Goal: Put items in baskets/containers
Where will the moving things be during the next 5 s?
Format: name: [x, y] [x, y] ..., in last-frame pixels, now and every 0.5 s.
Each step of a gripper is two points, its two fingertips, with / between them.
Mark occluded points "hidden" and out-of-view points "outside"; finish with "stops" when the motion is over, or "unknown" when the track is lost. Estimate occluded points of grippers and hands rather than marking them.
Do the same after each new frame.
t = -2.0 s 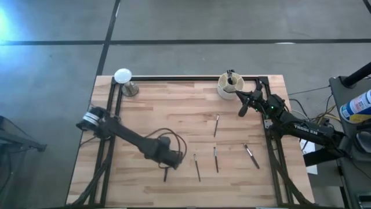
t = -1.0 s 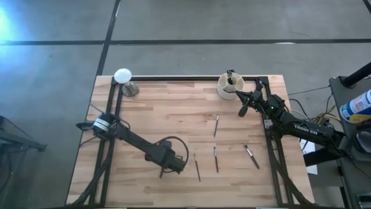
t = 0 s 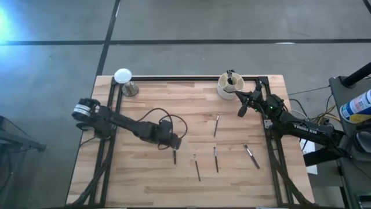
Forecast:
wide makeup brush: [174, 151] [174, 151] [176, 150] [177, 149] [179, 146] [185, 131] [192, 117] [195, 109] stops
robot's left gripper: [170, 137]/[173, 138] [175, 137]/[178, 139] [173, 136]/[177, 139] [168, 137]/[172, 139] [168, 141]/[169, 141] [179, 123]/[179, 123] [189, 107]/[189, 107] [188, 100]/[188, 100] stops
robot's right gripper: [235, 92]/[235, 92] [235, 92]/[235, 92] [235, 91]/[235, 91] [235, 91]/[235, 91] [235, 91]/[235, 91] [235, 91]/[235, 91] [231, 97]/[231, 97] [221, 100]/[221, 100] [204, 107]/[205, 104] [200, 109]/[201, 106] [194, 112]/[194, 109]

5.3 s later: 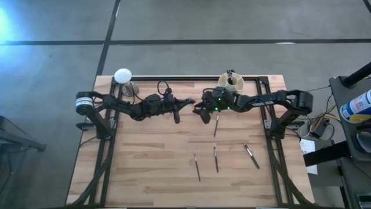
wide makeup brush: [195, 109] [194, 109] [198, 105] [214, 89] [226, 78] [231, 74] [231, 75] stops
robot's left gripper: [189, 102]/[189, 102] [189, 102]/[189, 102] [189, 102]/[189, 102] [186, 100]/[186, 102] stops
robot's right gripper: [193, 111]/[195, 107] [190, 109]/[192, 104] [189, 107]/[189, 106] [202, 96]/[202, 95] [229, 66]/[229, 66] [227, 72]/[228, 71] [230, 72]/[233, 71] [232, 72]/[236, 70] [235, 66]/[236, 65] [231, 64]/[233, 63] [236, 64]/[236, 64]

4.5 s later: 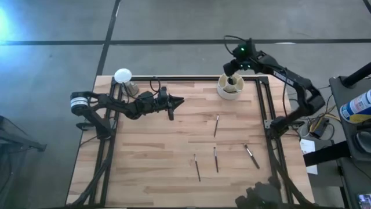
small black makeup brush: [216, 160] [216, 160] [216, 160] [216, 160] [216, 160] [216, 160] [216, 160] [217, 156] [220, 147] [218, 120] [230, 85]
robot's right gripper: [231, 64]/[233, 63] [236, 64]/[236, 64] [230, 79]/[230, 79] [234, 107]/[234, 107] [227, 136]/[227, 136] [214, 151]/[217, 150] [214, 151]/[218, 150] [215, 149]/[217, 148] [213, 140]/[213, 140] [211, 112]/[211, 112] [229, 79]/[229, 79]

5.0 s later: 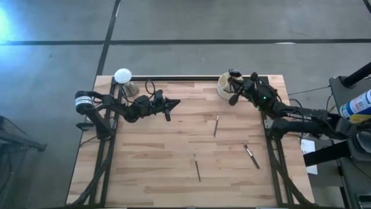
thin makeup brush: [216, 125] [216, 125] [216, 125] [216, 125] [216, 125] [216, 125] [216, 125] [215, 125] [214, 125] [210, 122] [196, 112]
robot's left gripper: [180, 101]/[180, 101] [180, 100]/[180, 100] [180, 100]/[180, 100] [180, 100]/[180, 100] [181, 99]/[181, 99] [181, 100]/[181, 100] [181, 100]/[181, 100] [181, 101]/[181, 101] [181, 101]/[181, 101] [182, 102]/[183, 104] [188, 108]/[188, 110]
robot's right gripper: [229, 79]/[229, 79] [230, 78]/[230, 78] [225, 81]/[225, 81] [223, 81]/[225, 79] [227, 79]/[228, 78] [227, 90]/[227, 90] [222, 112]/[222, 111] [216, 118]/[219, 118] [214, 119]/[216, 118] [203, 116]/[203, 115] [194, 105]/[194, 105]

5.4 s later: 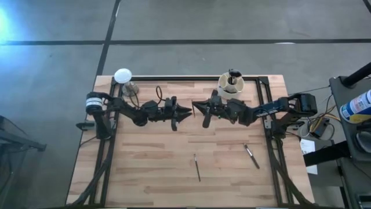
thin makeup brush: [193, 109] [192, 109] [198, 114] [203, 120] [207, 124] [202, 122] [197, 120] [192, 118] [189, 118] stops
robot's left gripper: [192, 109]/[192, 112] [193, 107]/[193, 110] [194, 112]/[194, 114] [189, 123]/[189, 124] [185, 123]/[187, 125] [182, 125]/[184, 127] [190, 122]/[192, 124] [186, 119]/[188, 121] [182, 126]/[182, 126] stops
robot's right gripper: [193, 103]/[193, 103] [193, 102]/[193, 102] [193, 102]/[193, 102] [207, 113]/[207, 113] [211, 124]/[212, 123] [202, 123]/[202, 123] [206, 119]/[206, 119] [207, 117]/[207, 117] [208, 116]/[208, 116] [203, 114]/[204, 113] [197, 117]/[199, 114]

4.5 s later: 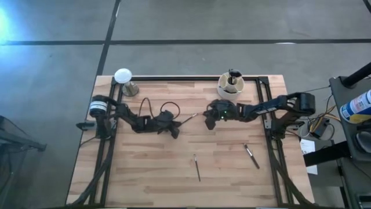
thin makeup brush: [188, 120] [187, 120] [186, 121] [186, 121] [186, 121] [184, 120] [185, 122] [186, 120] [189, 115] [194, 110] [198, 106]
robot's left gripper: [180, 126]/[180, 126] [180, 126]/[180, 126] [180, 127]/[180, 127] [181, 126]/[181, 126] [181, 122]/[182, 125] [179, 119]/[180, 123] [177, 123]/[177, 124] [179, 125]/[179, 125] [186, 117]/[186, 117] [197, 111]/[197, 111] [198, 110]/[198, 111]
robot's right gripper: [203, 114]/[204, 113] [197, 117]/[199, 114] [196, 122]/[197, 118] [196, 122]/[196, 121] [194, 119]/[194, 119] [193, 120]/[193, 120] [193, 121]/[193, 121] [196, 116]/[196, 115] [205, 109]/[206, 106] [201, 107]/[202, 101] [200, 100]/[201, 96]

